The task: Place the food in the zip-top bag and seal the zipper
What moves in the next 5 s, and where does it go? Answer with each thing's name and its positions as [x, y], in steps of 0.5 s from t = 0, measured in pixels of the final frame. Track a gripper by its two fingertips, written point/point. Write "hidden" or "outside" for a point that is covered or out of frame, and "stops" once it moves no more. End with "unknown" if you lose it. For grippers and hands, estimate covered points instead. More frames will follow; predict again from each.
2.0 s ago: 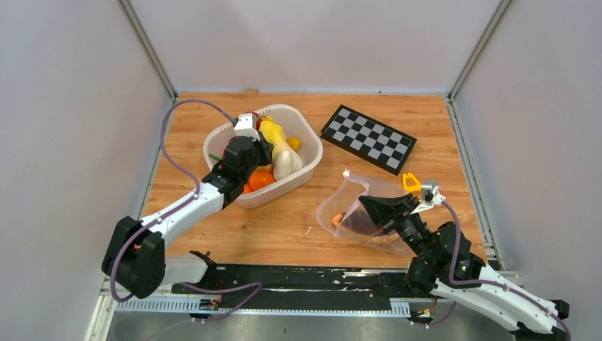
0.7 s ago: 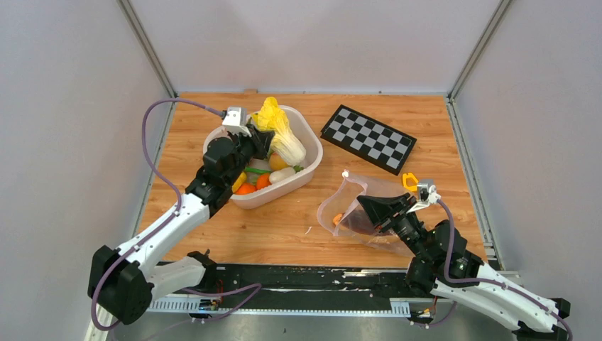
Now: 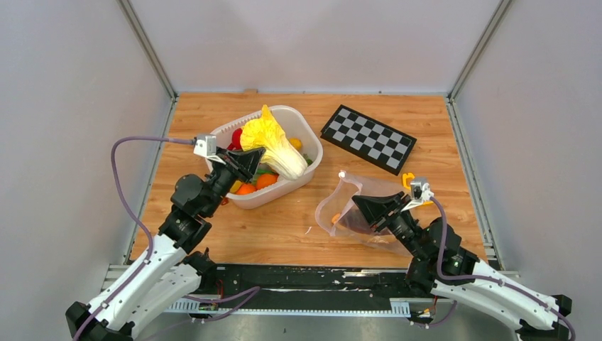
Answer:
yellow napa cabbage: [274, 144] [294, 149] [289, 164] [297, 171] [306, 178] [309, 181] [309, 181] [315, 183] [318, 183] [327, 192] [334, 202]
clear zip-top bag: [362, 213] [362, 213] [362, 213] [361, 212] [359, 212] [357, 211] [355, 211] [353, 211] [354, 215] [358, 224] [361, 232]
toy hot dog: [357, 226] [357, 226] [357, 226] [356, 225] [354, 224] [351, 223] [349, 222] [346, 221] [345, 226] [351, 236] [355, 244]
robot's left gripper: [260, 146]/[262, 146] [281, 144]/[284, 145] [278, 161]/[280, 162] [286, 174]/[287, 175] [297, 178]/[298, 178] [303, 184]/[305, 185] [292, 177]/[293, 177] [307, 187]/[309, 188] [312, 182]/[313, 183] [314, 194]/[322, 201] [317, 190]/[335, 209]
robot's right gripper: [353, 197]/[354, 197] [354, 197]/[354, 196] [357, 196]/[358, 196] [353, 196]/[353, 196] [347, 197]/[347, 196] [343, 195]/[343, 195] [340, 195]/[340, 195] [335, 195]/[335, 195] [331, 193]/[331, 193] [344, 190]/[344, 190] [344, 196]/[344, 196]

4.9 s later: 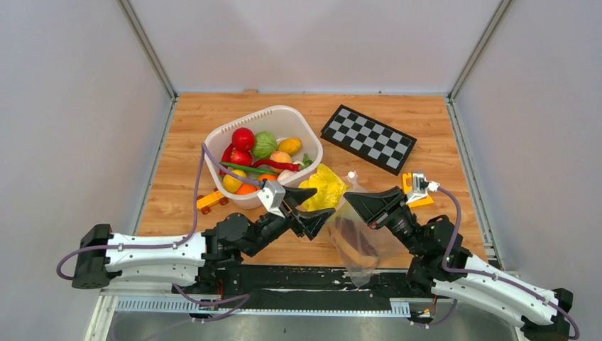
yellow napa cabbage: [334, 200] [336, 210] [338, 221] [334, 230] [338, 241] [344, 238] [342, 235] [341, 234] [344, 229] [334, 201] [336, 192]
clear zip-top bag: [361, 231] [359, 236] [357, 241] [355, 244] [348, 248] [350, 247] [349, 245] [347, 243] [348, 238] [334, 205] [333, 194]
toy hot dog: [356, 243] [355, 249] [355, 254] [355, 261] [355, 267] [355, 269] [355, 267] [355, 266] [354, 262] hidden [323, 202]
robot's left gripper: [318, 190]/[335, 208] [316, 191]/[333, 209] [336, 210]/[341, 219] [334, 225]/[334, 225] [344, 235]/[344, 236] [333, 213]/[339, 240] [308, 197]/[323, 220] [308, 204]/[314, 213] [315, 208]/[315, 208] [319, 191]/[319, 191] [312, 190]/[312, 190]
robot's right gripper: [344, 194]/[344, 194] [345, 201]/[345, 201] [342, 211]/[342, 211] [343, 213]/[343, 213] [338, 224]/[338, 223] [345, 220]/[345, 219] [343, 220]/[343, 220] [343, 220]/[343, 220] [348, 204]/[348, 203] [351, 188]/[351, 187] [354, 193]/[355, 193]

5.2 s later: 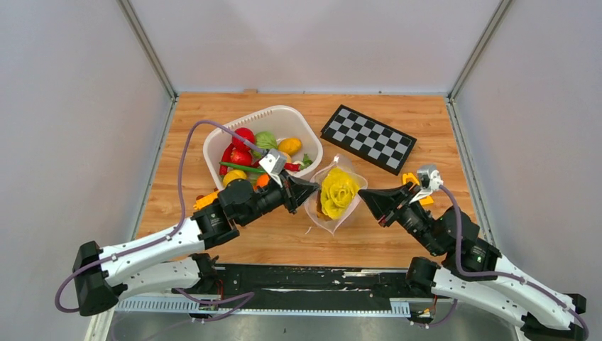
yellow napa cabbage: [339, 192] [345, 201] [344, 203] [342, 204] [341, 205] [342, 205] [343, 205] [343, 206] [341, 207] stops
clear zip-top bag: [335, 194] [340, 200] [337, 203] [335, 204] stops
red apple: [243, 138] [243, 138] [243, 138] [243, 138] [243, 138] hidden hidden hidden [251, 140] [268, 167] [297, 207]
toy hot dog: [323, 202] [325, 205] [320, 211] [317, 213] [313, 214] [315, 214] [316, 215] [317, 215] [314, 216] stops
robot's left gripper: [319, 184]/[319, 184] [320, 178]/[320, 178] [295, 174]/[314, 187] [280, 170]/[304, 186] [241, 146]/[269, 150] [231, 143]/[256, 137] [233, 140]/[253, 134] [234, 143]/[252, 138] [241, 142]/[259, 141] [260, 161]/[271, 171] [294, 197]/[298, 216]
robot's right gripper: [359, 191]/[360, 191] [356, 185]/[357, 185] [352, 187]/[353, 186] [344, 187]/[345, 187] [345, 188]/[346, 187] [350, 189]/[350, 189] [351, 189]/[351, 189] [353, 190]/[353, 189] [349, 189]/[350, 189] [346, 189]/[347, 189] [343, 189]/[343, 188]

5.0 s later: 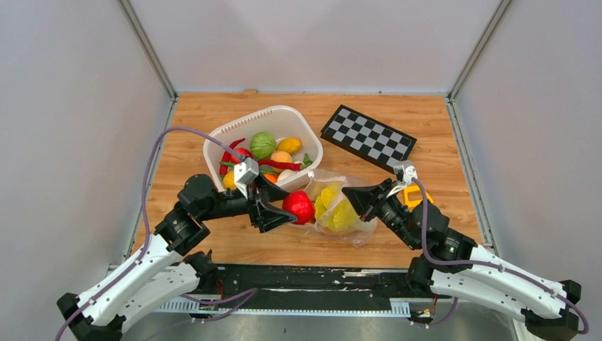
yellow napa cabbage: [340, 209] [341, 208] [345, 206] [348, 205] [347, 214] stops
red apple: [297, 207] [302, 202] [317, 201] [323, 202] [324, 210] [323, 213] stops
toy hot dog: [312, 218] hidden hidden hidden [314, 224] [314, 227] stops
robot's left gripper: [293, 196]/[297, 215] [295, 193]/[305, 210] [308, 193]/[322, 211] [303, 184]/[320, 208] [254, 161]/[281, 174] [237, 147]/[264, 151] [247, 147]/[271, 148] [230, 149]/[256, 147] [232, 157]/[252, 157] [234, 155]/[249, 154] [239, 155]/[255, 156]

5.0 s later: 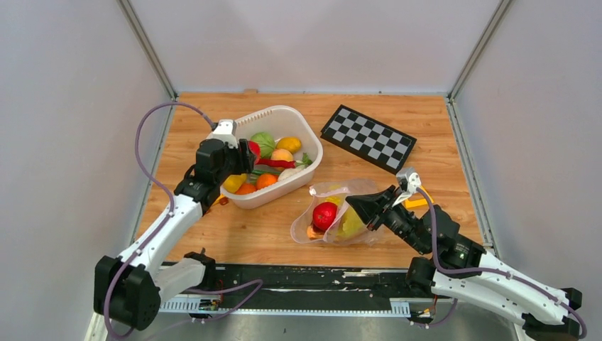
yellow napa cabbage: [348, 218] [349, 214] [349, 210] [348, 211] [347, 212] [347, 213] [357, 214] [360, 214] [359, 212] [344, 200] [339, 198]
clear zip-top bag: [337, 214] [341, 210] [345, 205] [346, 206] [346, 206] [347, 206] [352, 205] [353, 206] [348, 204] [340, 198] [336, 200]
red apple: [325, 216] [328, 211] [332, 206] [330, 206] [328, 205] [328, 204] [335, 205] [337, 205] [338, 205] [336, 209] [329, 210]
red-yellow apple: [249, 152] [276, 179] [303, 205] [314, 199] [325, 192] [336, 186] [353, 185] [357, 184] [357, 182] [344, 185] [335, 184]
toy hot dog: [317, 230] [318, 224] [319, 219] hidden hidden hidden hidden [328, 213] [325, 211] [322, 204] [313, 205]
robot's left gripper: [238, 155]/[254, 155] [256, 157]/[267, 164] [295, 199]/[298, 215] [306, 191]/[314, 205] [319, 190]/[328, 203] [325, 182]/[337, 196] [325, 181]/[338, 203] [310, 191]/[325, 208] [316, 193]/[316, 193] [322, 185]/[322, 185] [307, 170]/[320, 183]
robot's right gripper: [347, 198]/[347, 197] [345, 195]/[345, 195] [345, 190]/[346, 190] [336, 197]/[336, 196] [328, 200]/[328, 200] [339, 199]/[339, 198] [361, 189]/[361, 189] [368, 187]/[368, 187] [366, 191]/[366, 191] [369, 196]/[370, 195] [367, 196]/[367, 196]

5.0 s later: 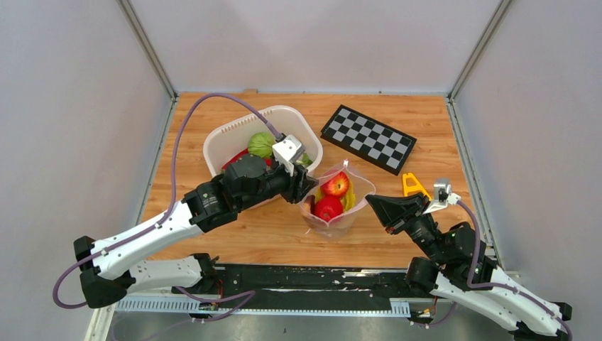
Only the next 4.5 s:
clear zip-top bag: [336, 200] [338, 202] [338, 205] [337, 206] [338, 204] [341, 196] [338, 195] [334, 194] [328, 189] [328, 187]
red apple: [328, 209] [335, 217] [338, 220] [338, 220] [339, 217] [345, 208] [340, 205] [334, 203] [325, 195] [324, 187]
red-yellow apple: [335, 184] [333, 189] [330, 192] [328, 193] [329, 190] [337, 182] [332, 180] [327, 179] [322, 172] [325, 166]
peach: hidden [280, 160] [280, 160] [280, 160] [280, 160] hidden [285, 156] [280, 140] [270, 134] [272, 142]
toy hot dog: [312, 204] [317, 221] [320, 227] [321, 228] [324, 225] [327, 215] [321, 211] [316, 209] [312, 205] [312, 202]
robot's left gripper: [308, 171]/[319, 182] [279, 154]/[303, 175] [249, 145]/[275, 152] [268, 154]/[289, 160] [273, 150]/[294, 154] [274, 150]/[294, 154] [277, 156]/[291, 158] [270, 137]/[285, 140] [256, 133]/[272, 137] [265, 140]/[278, 149]
robot's right gripper: [367, 196]/[367, 196] [366, 195]/[366, 194] [366, 194]/[366, 194] [364, 191]/[364, 190] [365, 185]/[366, 184] [371, 174]/[372, 174] [353, 170]/[354, 170] [346, 169]/[347, 169] [335, 157]/[336, 156] [335, 152]/[336, 152]

